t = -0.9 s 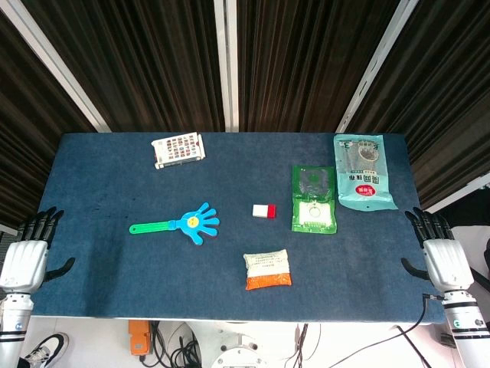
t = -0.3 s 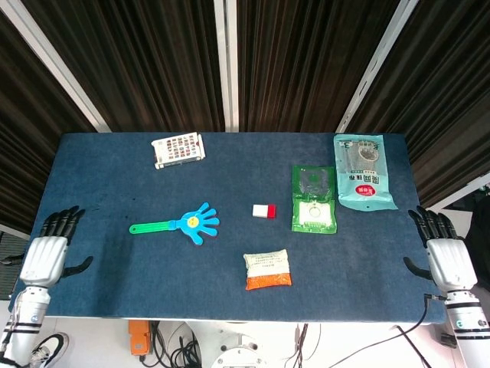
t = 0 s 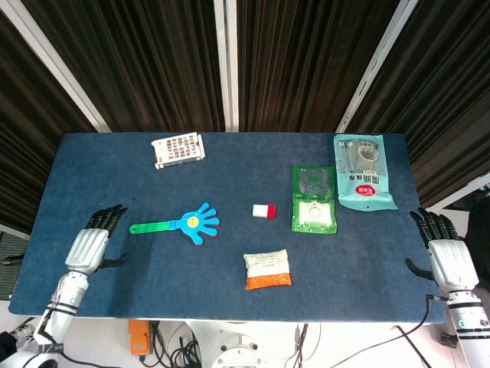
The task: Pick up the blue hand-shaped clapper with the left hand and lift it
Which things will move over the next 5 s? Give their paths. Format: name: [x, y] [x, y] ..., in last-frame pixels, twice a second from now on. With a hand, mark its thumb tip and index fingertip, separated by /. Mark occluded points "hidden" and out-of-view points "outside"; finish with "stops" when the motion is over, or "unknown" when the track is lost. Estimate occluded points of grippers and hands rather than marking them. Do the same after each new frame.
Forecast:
blue hand-shaped clapper with green handle: [181, 224] [181, 224] [181, 224] [181, 224] [178, 218] [175, 215] [169, 208] [156, 205] [101, 181] [106, 188] [136, 208]
left robot hand: [128, 255]/[126, 208] [159, 246]/[161, 202] [171, 239]/[169, 204] [173, 232]/[172, 212] [169, 225]/[170, 210] [167, 223]/[167, 209] [159, 222]/[164, 193] [151, 219]/[149, 198] [114, 206]/[114, 187] [109, 205]/[115, 186] [129, 215]/[136, 198]
right robot hand: [406, 259]/[410, 212] [411, 258]/[415, 212] [414, 258]/[420, 212] [416, 258]/[422, 212] [416, 259]/[423, 212] [417, 259]/[424, 212] [417, 260]/[425, 212] [415, 260]/[422, 213] [413, 260]/[420, 213] stops

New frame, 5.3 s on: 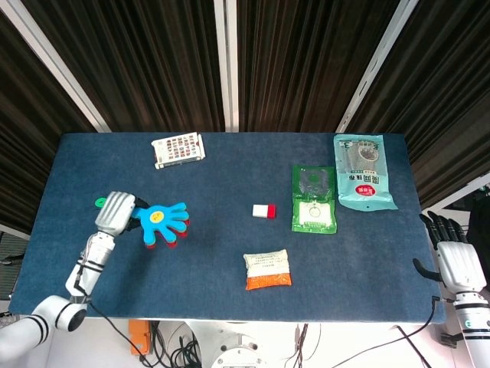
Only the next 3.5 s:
blue hand-shaped clapper with green handle: [149, 218] [63, 173] [128, 214] [111, 202] [97, 189] [139, 207] [156, 215] [161, 199]
left robot hand: [141, 223]/[148, 207] [86, 195]/[83, 178] [122, 219]/[129, 204] [115, 213]/[119, 197] [104, 206]/[105, 188] [131, 217]/[136, 199] [151, 222]/[155, 206] [158, 209]/[158, 192]

